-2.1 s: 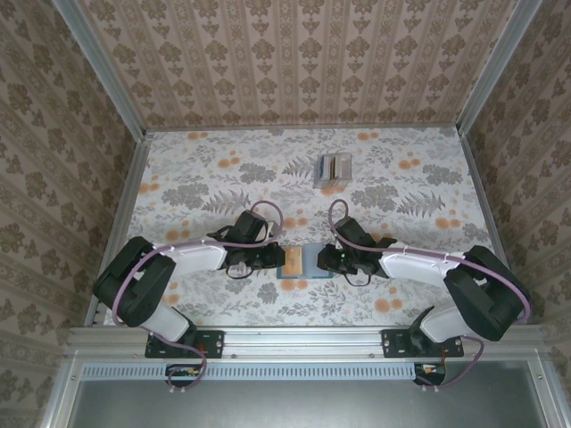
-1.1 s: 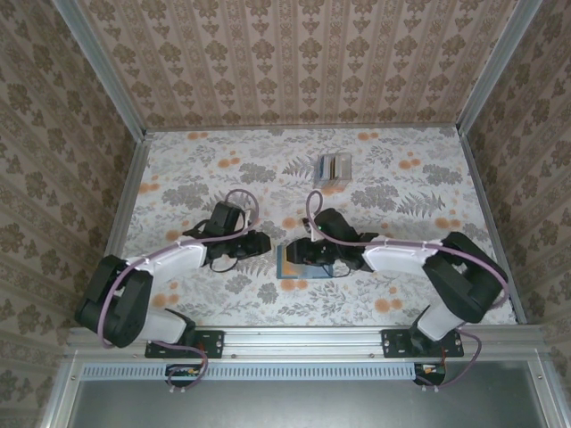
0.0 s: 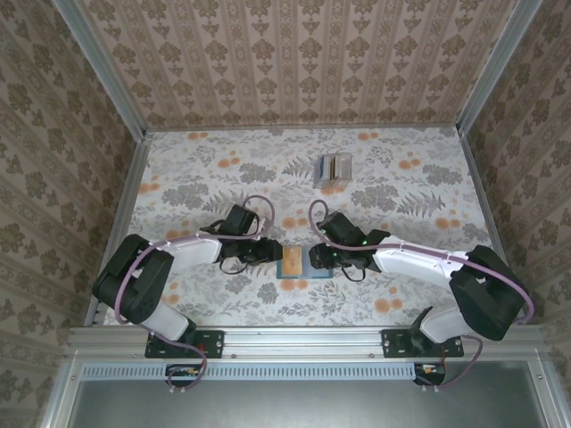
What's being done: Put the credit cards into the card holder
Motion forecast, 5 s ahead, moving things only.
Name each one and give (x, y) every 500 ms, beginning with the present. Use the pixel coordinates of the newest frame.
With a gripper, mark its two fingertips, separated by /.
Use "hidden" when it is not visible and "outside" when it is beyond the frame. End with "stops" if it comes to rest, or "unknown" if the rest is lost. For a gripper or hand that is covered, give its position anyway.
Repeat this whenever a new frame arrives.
robot's right gripper: (313, 258)/(326, 255) (326, 262)/(339, 256) (313, 257)/(323, 245) (329, 268)/(332, 253) (321, 260)/(322, 255) (326, 257)/(327, 252) (325, 252)/(327, 243) (338, 235)/(348, 224) (336, 226)/(350, 224) (325, 249)/(342, 247) (336, 252)/(345, 251)

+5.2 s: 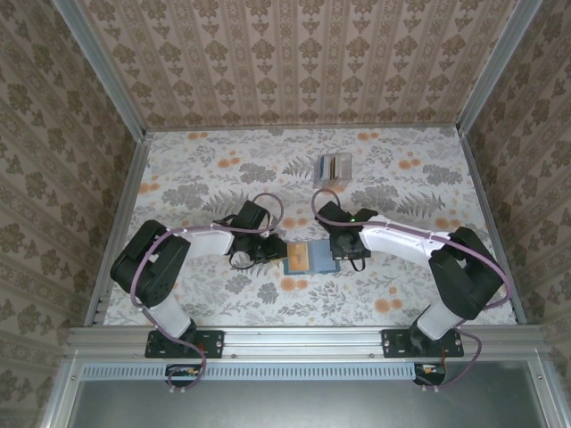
teal card holder wallet: (311, 257) (305, 258) (299, 259) (294, 259) (294, 259) (294, 259) (294, 259) (285, 263) stops
robot's left gripper: (282, 257)/(286, 256) (284, 257)/(288, 255) (291, 249)/(297, 248) (296, 251)/(302, 250) (291, 253)/(297, 252) (292, 253)/(298, 251) (292, 253)/(297, 252) (278, 261)/(283, 260) stops
robot's right gripper: (347, 252)/(349, 251) (338, 260)/(339, 260) (325, 257)/(326, 257) (315, 254)/(322, 255) (314, 254)/(323, 255) (314, 248)/(321, 249) (314, 249)/(315, 249) (298, 256)/(298, 256) (289, 261)/(289, 261) stops

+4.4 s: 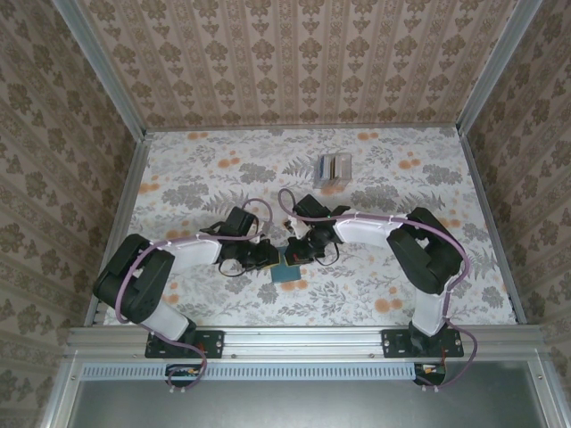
robot's left gripper: (277, 263)/(279, 262) (277, 262)/(279, 261) (277, 262)/(280, 261) (277, 262)/(280, 261) (277, 262)/(280, 261) (277, 262)/(279, 261) (258, 218)/(265, 215) (203, 198)/(234, 194) (181, 222)/(214, 227) (181, 203)/(211, 207) (175, 204)/(206, 205)
robot's right gripper: (288, 264)/(288, 264) (288, 263)/(289, 263) (289, 260)/(289, 260) (288, 260)/(288, 260) (287, 261)/(287, 261) (286, 263)/(286, 263) (287, 248)/(294, 247) (346, 193)/(382, 188) (399, 222)/(433, 225) (388, 208)/(420, 207) (383, 190)/(414, 191)

